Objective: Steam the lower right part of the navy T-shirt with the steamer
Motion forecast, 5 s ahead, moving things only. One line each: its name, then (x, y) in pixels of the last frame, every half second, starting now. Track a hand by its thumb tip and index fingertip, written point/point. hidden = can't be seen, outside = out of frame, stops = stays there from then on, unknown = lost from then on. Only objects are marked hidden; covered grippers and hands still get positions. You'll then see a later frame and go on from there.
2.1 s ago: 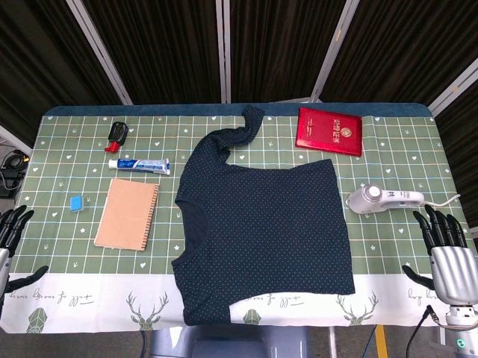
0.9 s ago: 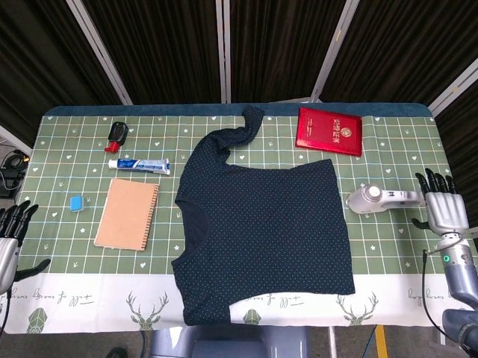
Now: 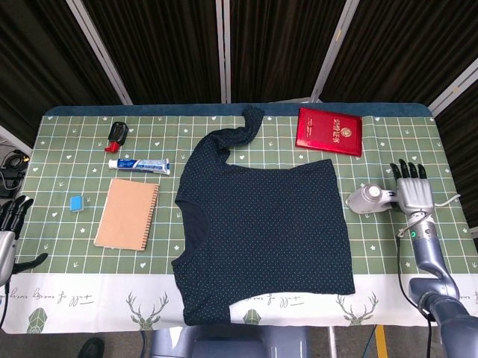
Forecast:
white handheld steamer: (382, 199) (382, 199) (381, 198) (385, 191) (358, 181) (292, 206) (258, 244) (259, 250) (283, 242) (303, 238) (279, 261)
right robot hand: (391, 203)/(391, 164) (394, 202)/(393, 163) (391, 200)/(388, 174) (391, 196)/(391, 180) (370, 187)/(365, 169) (306, 208)/(297, 189) (269, 242)/(255, 225) (269, 247)/(255, 232) (292, 239)/(278, 223) (311, 236)/(299, 219) (287, 256)/(272, 241)

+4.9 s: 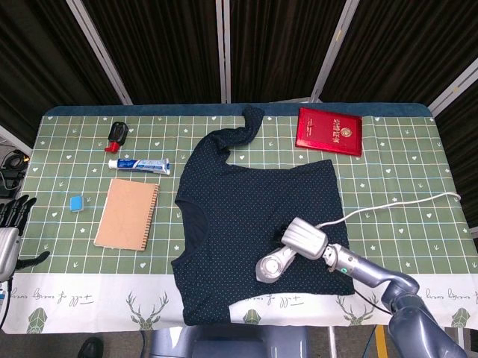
white handheld steamer: (283, 258) (263, 274) (286, 256) (311, 240) (289, 255) (270, 271) (305, 248) (320, 237) (292, 254) (294, 240) (333, 203)
right robot hand: (291, 254)/(276, 238) (271, 268)/(255, 253) (295, 251)/(281, 236) (323, 238)/(309, 222) (299, 252)/(285, 236) (279, 266)/(264, 251) (315, 245)/(302, 229) (332, 237)/(319, 221) (303, 251)/(290, 235) (306, 239)/(293, 222) (346, 207)/(337, 188)

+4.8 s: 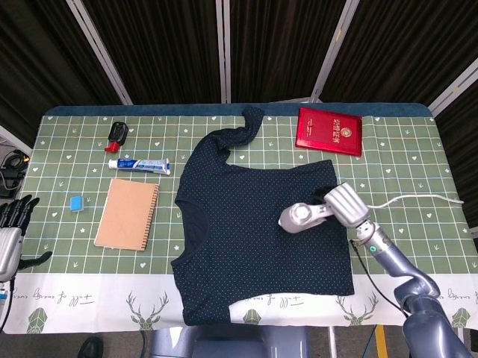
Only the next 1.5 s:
white handheld steamer: (311, 215) (364, 186) (378, 192) (378, 200)
right robot hand: (326, 216)/(315, 198) (376, 194)/(370, 175) (387, 198)/(382, 180) (384, 210)/(374, 166)

